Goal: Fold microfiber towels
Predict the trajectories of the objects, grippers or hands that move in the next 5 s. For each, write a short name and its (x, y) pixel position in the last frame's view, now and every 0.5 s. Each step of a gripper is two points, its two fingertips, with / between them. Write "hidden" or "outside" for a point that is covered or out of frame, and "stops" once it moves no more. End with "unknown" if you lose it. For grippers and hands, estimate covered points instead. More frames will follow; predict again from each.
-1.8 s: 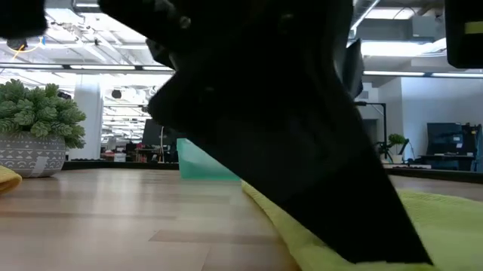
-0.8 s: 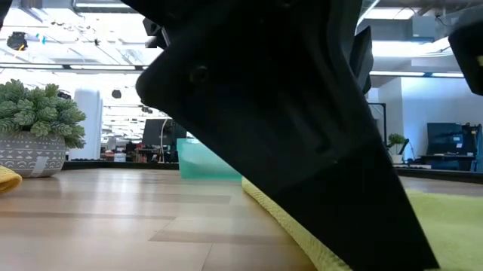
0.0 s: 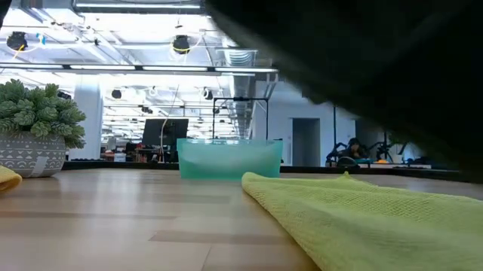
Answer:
robot's left gripper: outside (457, 238)/(463, 242) outside outside (343, 146)/(345, 148) (268, 184)/(269, 186) (306, 145)/(307, 147) (348, 269)/outside (403, 148)/(404, 150) (400, 165)/(401, 167) (428, 182)/(431, 185)
robot's right gripper: outside outside (351, 157)/(350, 156) (355, 177)/(355, 177) (412, 164)/(408, 164) outside (382, 142)/(380, 142) (347, 186)/(347, 185) (384, 114)/(382, 115) outside outside

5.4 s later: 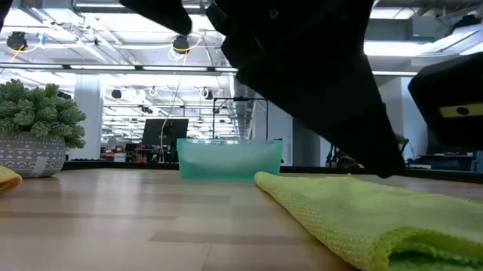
green microfiber towel: (389, 217) (389, 217) (393, 216) (407, 213) (406, 210) (415, 162) (394, 169) (379, 176) (374, 179) stops
robot's left gripper: (387, 171)/(389, 174) (354, 41)/(356, 37) (349, 96)/(350, 95) (320, 158)/(321, 159) (309, 189)/(309, 190) (320, 200)/(321, 202) (289, 151)/(289, 152) (276, 150)/(277, 152) (360, 174)/(361, 176) (301, 130)/(302, 131) (247, 200)/(247, 203)
robot's right gripper: outside outside outside outside outside outside (356, 83)/(354, 84) (313, 133)/(312, 133) (320, 134)/(319, 135) (346, 117)/(344, 119) (320, 128)/(319, 129)

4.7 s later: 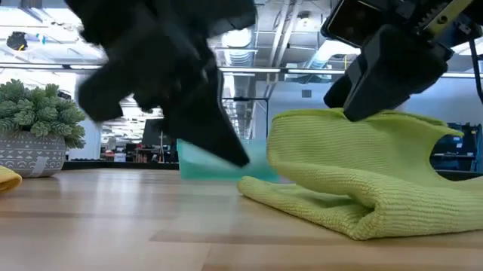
green microfiber towel: (373, 180) (372, 184) (372, 187) (372, 189) (371, 190) (371, 194) (371, 196) (367, 198) (366, 198) (362, 197) (361, 200)
robot's left gripper: (249, 161)/(249, 162) (255, 201)/(256, 203) (257, 202)/(258, 204) (251, 185)/(251, 187) (266, 140)/(267, 142) (287, 153)/(288, 154) (292, 157)/(293, 159) (267, 178)/(269, 179) (283, 153)/(285, 154) (300, 134)/(302, 134) (346, 239)/(347, 242)
robot's right gripper: (349, 116)/(348, 117) (315, 155)/(314, 155) (313, 149)/(313, 150) (319, 160)/(319, 161) (317, 158)/(316, 159) (317, 156)/(314, 158) (335, 90)/(328, 99) (349, 169)/(347, 169) (328, 122)/(327, 123) (396, 142)/(393, 142) (399, 199)/(396, 199)

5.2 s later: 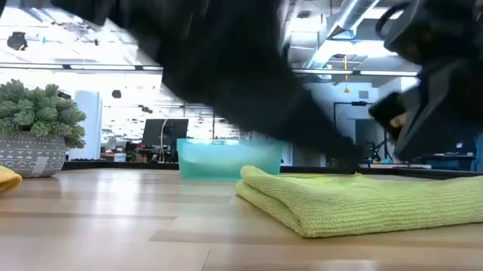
green microfiber towel: (361, 201) (361, 201) (361, 200) (364, 192) (367, 184) (370, 176) (369, 153) (353, 168) (340, 169) (331, 171) (322, 173)
robot's left gripper: (355, 181)/(356, 181) (287, 178)/(289, 180) (290, 163)/(292, 164) (254, 187)/(255, 189) (262, 175)/(263, 177) (210, 179)/(211, 181) (255, 194)/(256, 196) (261, 194)/(262, 196) (267, 189)/(268, 191) (273, 170)/(274, 172) (207, 204)/(207, 207)
robot's right gripper: (403, 166)/(399, 166) outside/(481, 213) outside/(459, 100) (430, 207)/(356, 184) (401, 216)/(374, 205) (446, 158)/(432, 157) (380, 108)/(376, 109) (321, 154)/(319, 154) (322, 138)/(320, 139) (307, 157)/(306, 157) (308, 152)/(307, 152)

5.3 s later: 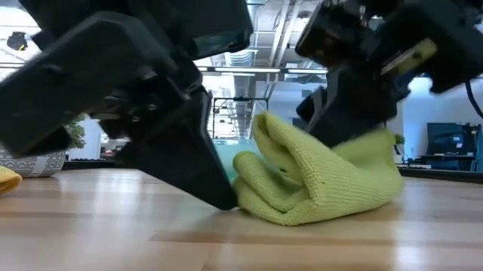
green microfiber towel: (317, 174) (309, 176) (301, 178) (296, 181) (284, 192) (284, 189) (289, 186) (305, 178) (310, 177) (303, 179) (302, 178)
robot's left gripper: (236, 208)/(237, 210) (236, 193)/(236, 196) (220, 136)/(220, 137) (314, 107)/(316, 107) (267, 181)/(269, 182) (211, 133)/(211, 133) (192, 231)/(192, 234) (235, 205)/(236, 207) (178, 187)/(178, 189) (184, 194)/(184, 196) (213, 120)/(215, 120)
robot's right gripper: (300, 149)/(299, 149) (295, 179)/(293, 179) (274, 118)/(264, 127) (327, 118)/(316, 123) (314, 185)/(311, 185) (318, 114)/(312, 119) (265, 158)/(261, 164) (269, 160)/(261, 163) (254, 113)/(250, 122) (234, 150)/(236, 152) (288, 105)/(283, 110)

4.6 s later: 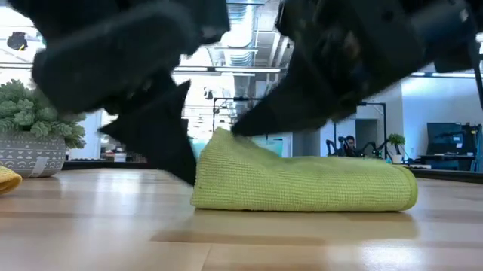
green microfiber towel: (301, 179) (302, 178) (285, 181) (270, 184) (262, 184) (278, 185) (278, 151) (255, 93) (235, 130) (238, 149) (239, 157)
robot's left gripper: (194, 184)/(195, 186) (214, 110)/(216, 110) (232, 157)/(234, 158) (200, 160)/(202, 161) (163, 129)/(164, 130) (113, 123)/(113, 125) (59, 92)/(60, 93) (88, 49)/(89, 49) (112, 51)/(112, 51) (113, 68)/(113, 68) (110, 75)/(110, 75)
robot's right gripper: (234, 138)/(235, 141) (308, 118)/(300, 122) (314, 158)/(307, 159) (309, 118)/(304, 124) (259, 169)/(255, 181) (269, 214)/(266, 213) (280, 111)/(280, 112) (257, 68)/(257, 69) (235, 119)/(236, 119) (235, 131)/(235, 132) (236, 146)/(237, 148)

